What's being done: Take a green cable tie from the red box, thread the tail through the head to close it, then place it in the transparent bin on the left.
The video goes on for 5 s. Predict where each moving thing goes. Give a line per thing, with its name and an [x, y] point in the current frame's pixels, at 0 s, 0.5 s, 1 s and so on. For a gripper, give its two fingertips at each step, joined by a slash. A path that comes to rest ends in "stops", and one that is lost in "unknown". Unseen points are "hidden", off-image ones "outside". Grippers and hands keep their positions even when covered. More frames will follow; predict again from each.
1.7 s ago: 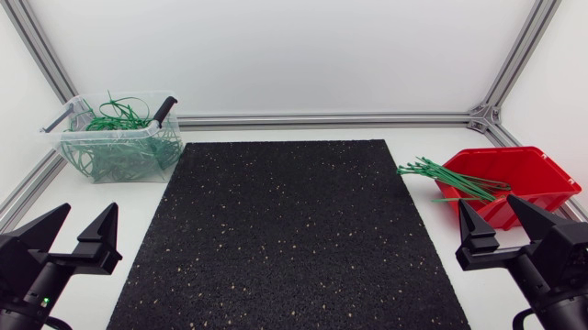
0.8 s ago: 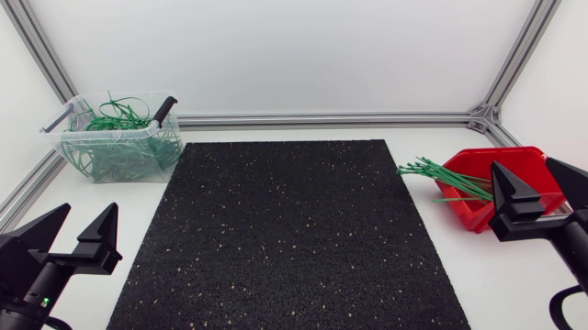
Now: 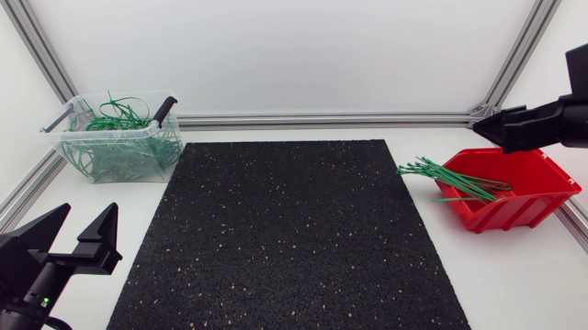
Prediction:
green cable tie: [478, 198] [478, 198] [478, 198] [478, 198] [478, 198] [478, 196] [480, 192] [480, 181] [473, 140] [419, 161] [366, 196]
robot's right gripper: [467, 129]/[512, 119] [462, 165]/[484, 140] [468, 200]/[467, 166] [464, 214]/[459, 184] [450, 216]/[446, 196] [444, 209]/[443, 200] [445, 200]/[445, 199] [456, 169]/[456, 168] [460, 103]/[460, 103] [404, 113]/[404, 113] [344, 152]/[344, 152]

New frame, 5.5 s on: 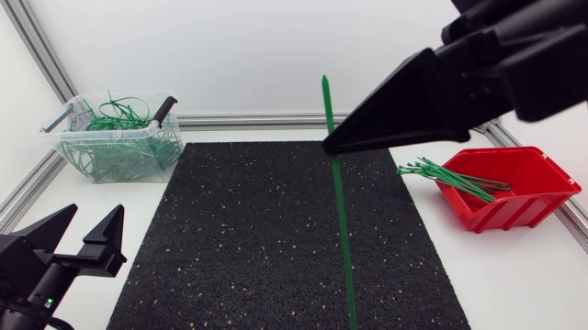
green cable tie: [342, 213] [330, 204] [319, 201] [312, 197] [309, 209] [304, 220] [306, 218] [318, 228] [333, 244] [340, 251] [340, 251]
robot's left gripper: [79, 206]/[128, 207] [79, 206]/[129, 207] [80, 205]/[129, 207] [84, 204]/[133, 207] [116, 200]/[153, 205] [171, 205]/[198, 218] [183, 201]/[210, 214] [183, 197]/[209, 210] [182, 196]/[208, 210] [159, 198]/[189, 210] [120, 204]/[159, 212]
robot's right gripper: [318, 153]/[318, 153] [309, 130]/[309, 130] [300, 126]/[300, 126] [293, 114]/[293, 114] [298, 136]/[298, 136] [292, 156]/[292, 156] [301, 163]/[301, 163] [335, 176]/[335, 176] [361, 198]/[368, 200] [363, 211]/[379, 190] [350, 260]/[347, 221]

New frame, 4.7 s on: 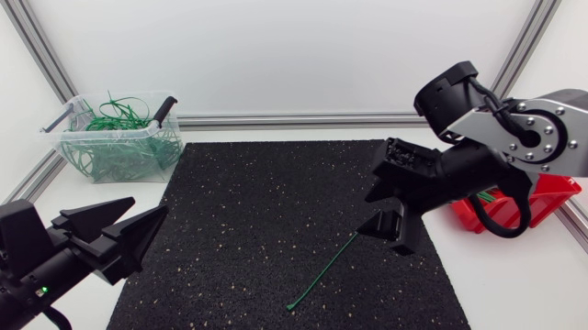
green cable tie: [340, 251] [340, 251] [340, 251] [344, 264] [350, 271] [352, 256] [359, 248] [352, 240] [344, 239] [332, 238] [329, 238]
robot's left gripper: [136, 199]/[171, 209] [137, 210]/[174, 220] [176, 213]/[204, 226] [186, 219]/[212, 231] [182, 218]/[208, 228] [181, 215]/[207, 225] [190, 202]/[215, 213] [222, 196]/[247, 214] [253, 195]/[279, 222] [277, 187]/[305, 213] [282, 185]/[310, 206]
robot's right gripper: [356, 234]/[365, 201] [341, 278]/[333, 240] [326, 300]/[316, 272] [321, 296]/[316, 283] [317, 286]/[316, 284] [318, 260]/[318, 259] [334, 236]/[333, 235] [327, 222]/[327, 221] [318, 209]/[317, 209] [307, 211]/[307, 211] [305, 212]/[305, 212]

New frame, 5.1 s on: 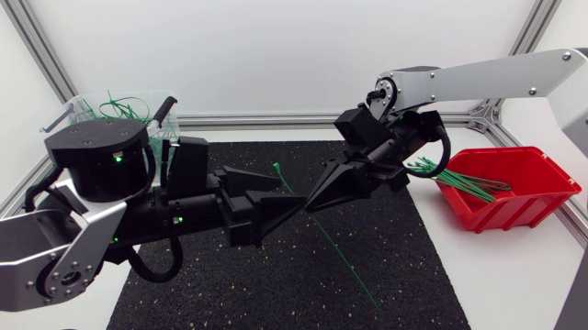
green cable tie: [329, 238] [328, 239] [327, 240] [325, 241] [326, 241] [326, 241] [318, 237] [315, 236] [309, 233] stops
robot's left gripper: [281, 184]/[309, 203] [281, 182]/[298, 193] [285, 185]/[295, 191] [291, 188]/[299, 194] [292, 188]/[298, 193] [292, 190]/[296, 193] [291, 192]/[294, 194] [288, 189]/[291, 191] [283, 185]/[286, 186] stops
robot's right gripper: [304, 213]/[304, 212] [304, 213]/[304, 212] [302, 214]/[302, 214] [301, 216]/[300, 216] [300, 216]/[300, 216] [301, 214]/[301, 214] [303, 215]/[298, 212] [305, 218]/[299, 214] [310, 222]/[303, 215] [302, 236]/[296, 224] [303, 237]/[299, 229]

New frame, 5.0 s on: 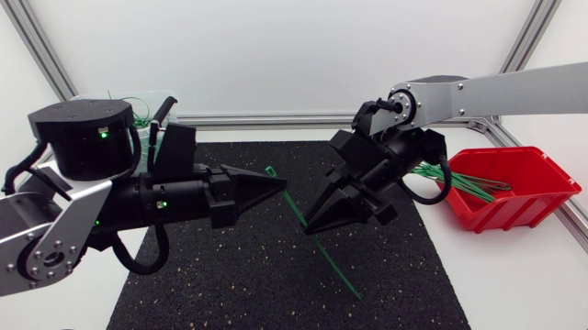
green cable tie: [311, 233] [313, 237] [306, 242] [293, 236] [290, 236] [295, 234] [296, 234] [297, 233] [297, 232] [298, 233] [283, 235]
robot's left gripper: [287, 186]/[287, 186] [285, 186]/[285, 186] [257, 160]/[280, 171] [244, 139]/[262, 143] [254, 153]/[270, 155] [261, 157]/[275, 157] [266, 147]/[270, 146] [270, 150]/[273, 149] [271, 150]/[272, 150] [270, 148]/[271, 148] [270, 157]/[270, 157]
robot's right gripper: [303, 237]/[299, 229] [299, 233]/[299, 233] [294, 239]/[294, 239] [280, 231]/[280, 231] [275, 228]/[275, 228] [279, 218]/[279, 218] [280, 217]/[280, 217] [281, 215]/[281, 215] [281, 214]/[281, 214] [282, 213]/[282, 213] [283, 222]/[281, 219]

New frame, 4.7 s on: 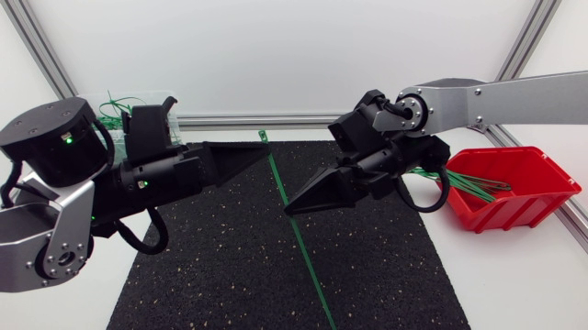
green cable tie: [298, 233] [273, 237] [257, 239] [252, 240] [247, 237] [245, 233] [247, 234] [245, 236] [243, 237] stops
robot's left gripper: [272, 151]/[272, 151] [264, 160]/[264, 160] [247, 170]/[247, 170] [246, 175]/[246, 175] [246, 160]/[246, 160] [244, 149]/[244, 149] [245, 148]/[245, 148] [247, 157]/[247, 157] stops
robot's right gripper: [282, 213]/[282, 213] [294, 231]/[292, 221] [307, 244]/[312, 209] [307, 272]/[318, 219] [301, 237]/[313, 183] [281, 215]/[274, 164] [269, 250]/[238, 229] [266, 277]/[234, 275] [262, 287]/[229, 290] [251, 299]/[223, 304] [242, 302]/[226, 305]

